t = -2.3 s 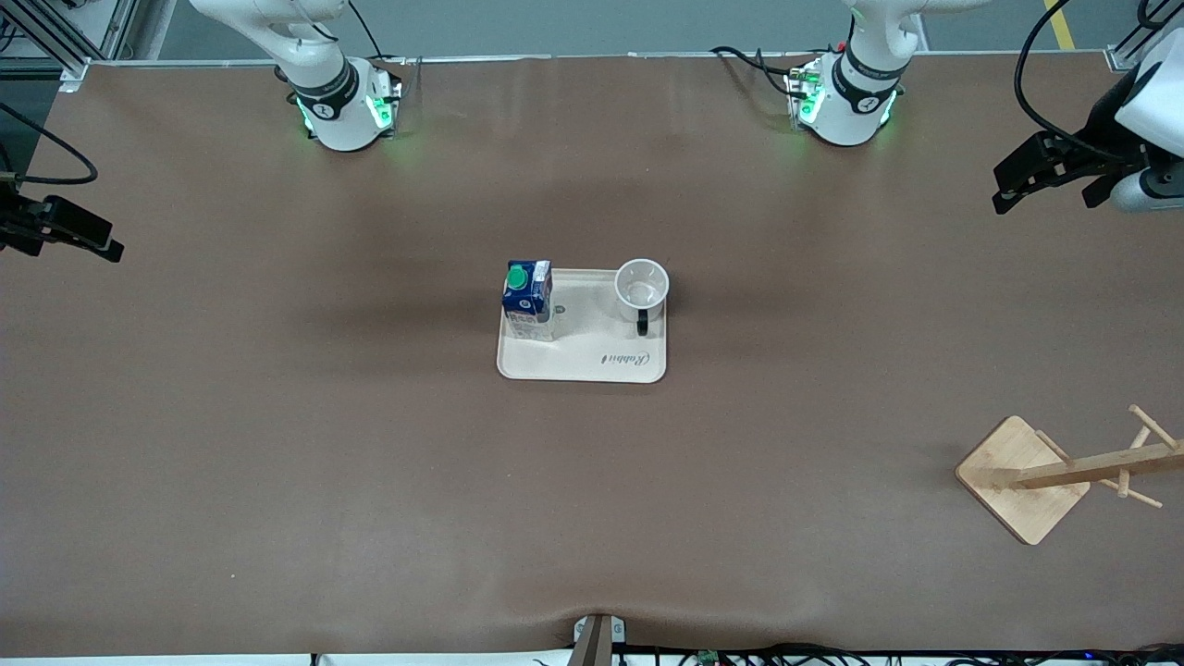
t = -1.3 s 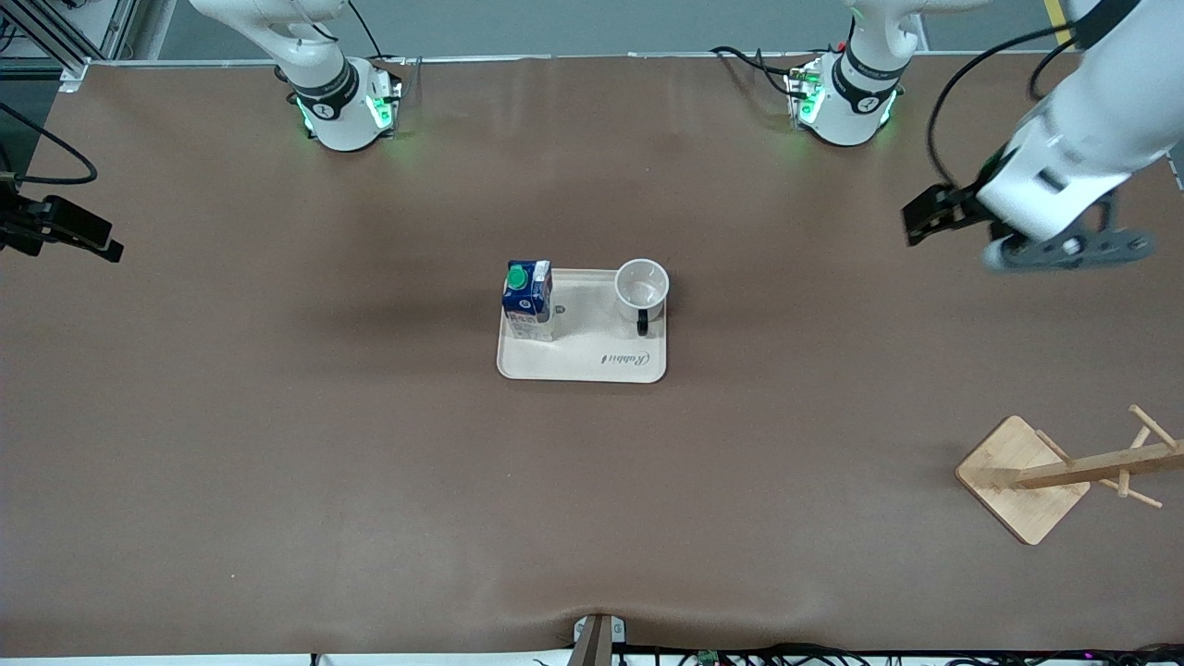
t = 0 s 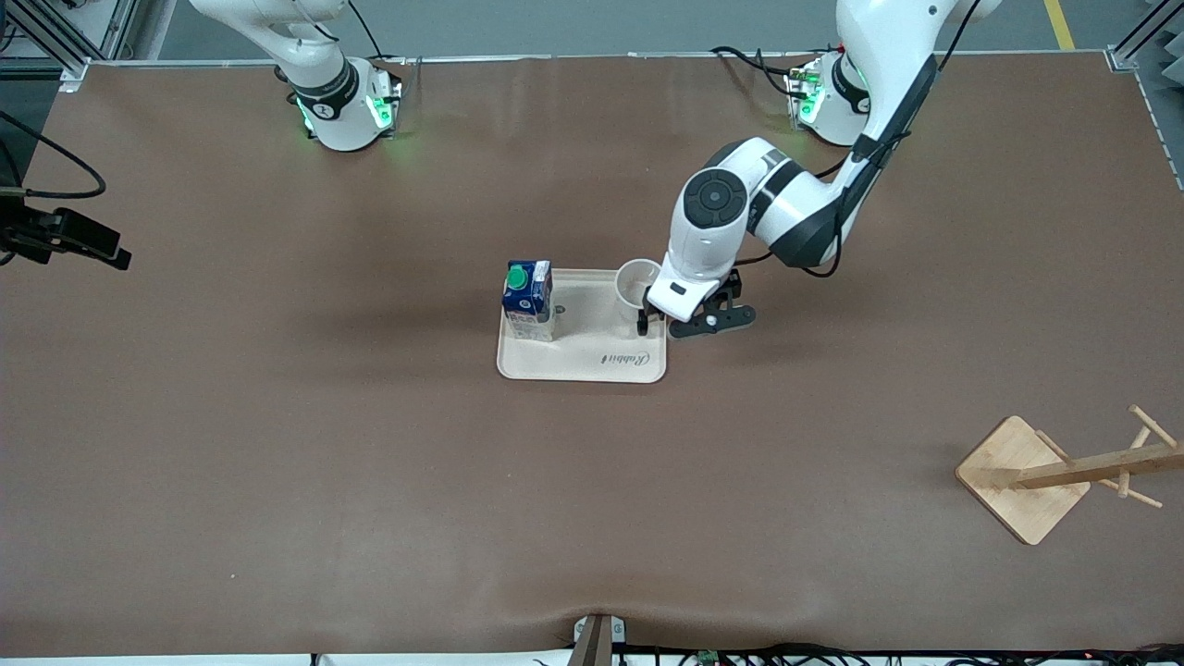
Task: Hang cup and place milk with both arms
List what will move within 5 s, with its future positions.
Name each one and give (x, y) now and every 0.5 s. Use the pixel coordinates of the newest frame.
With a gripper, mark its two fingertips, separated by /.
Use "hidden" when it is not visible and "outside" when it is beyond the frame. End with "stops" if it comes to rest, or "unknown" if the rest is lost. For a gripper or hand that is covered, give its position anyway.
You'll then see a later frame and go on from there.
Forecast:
white smiley mug: (642, 292) (641, 292) (640, 292) (627, 294) (681, 318) (850, 333) (992, 327) (1069, 343) (1099, 365) (1119, 379) (1129, 389)
blue and white milk carton: (527, 300) (527, 300) (527, 300) (529, 298) (529, 298) (529, 298) (529, 298) (529, 298) (529, 298) (525, 295) (490, 293)
robot's left gripper: (663, 312)/(713, 302) (654, 283)/(697, 277) (656, 273)/(673, 271) (648, 284)/(652, 284) (695, 306)/(699, 305) (891, 334)/(896, 334) (1037, 326)/(1042, 326) (1108, 339)/(1114, 339) (1128, 370)/(1132, 370) (1159, 376)/(1163, 377) (1172, 381)/(1177, 381)
robot's right gripper: (52, 257)/(124, 262) (50, 256)/(122, 263) (66, 268)/(136, 274) (76, 279)/(145, 285) (100, 296)/(167, 301) (212, 325)/(282, 316) (348, 324)/(407, 319) (470, 285)/(527, 290) (500, 285)/(554, 291) (512, 289)/(545, 294) (471, 279)/(504, 285)

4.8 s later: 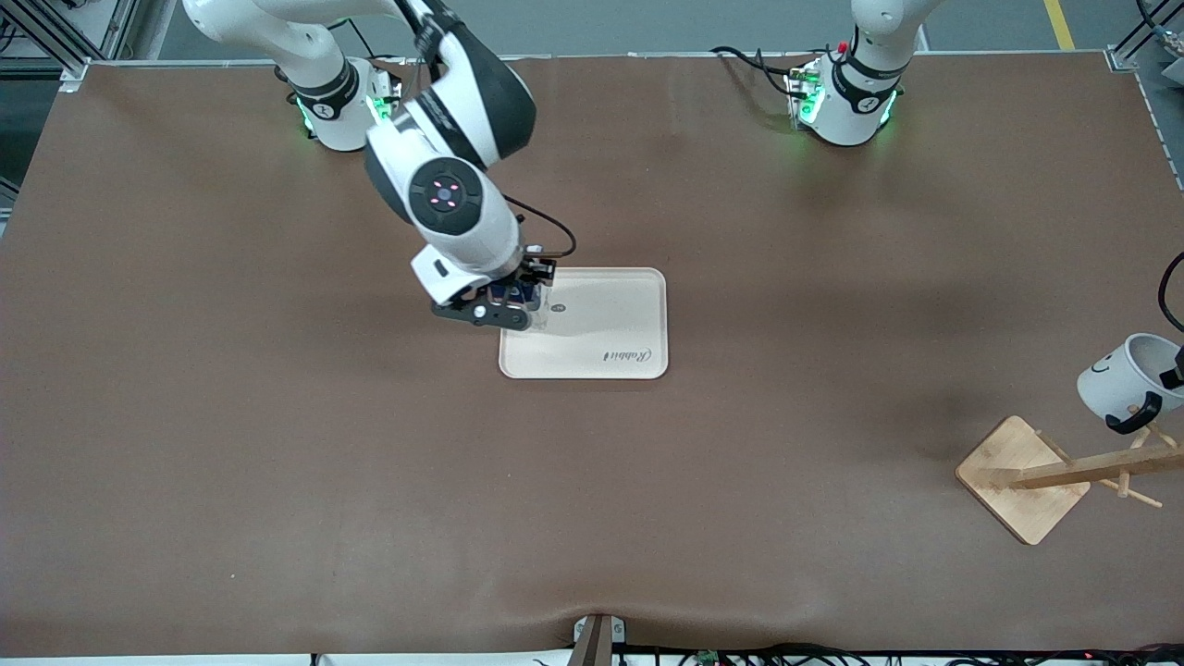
white smiley mug: (1132, 383) (1124, 400) (1115, 418) (1106, 435) (1106, 431) (1112, 424) (1116, 418) (1115, 419) stops
blue and white milk carton: (520, 290) (434, 299) (347, 308) (262, 316) stops
robot's left gripper: (1170, 381)/(1175, 381) (1174, 393)/(1181, 393) (1121, 388)/(1167, 380) (1041, 351)/(1100, 334) (1011, 348)/(1084, 336) (1002, 317)/(1080, 307) (972, 277)/(1054, 269) (986, 254)/(1068, 247) (982, 227)/(1065, 220) stops
robot's right gripper: (500, 276)/(533, 281) (375, 312)/(408, 319) (243, 326)/(272, 331) (217, 311)/(244, 315) (211, 306)/(237, 309) (202, 303)/(247, 309) (201, 306)/(247, 311) (184, 334)/(234, 336) (93, 359)/(157, 359) (23, 268)/(100, 267) (34, 229)/(108, 229)

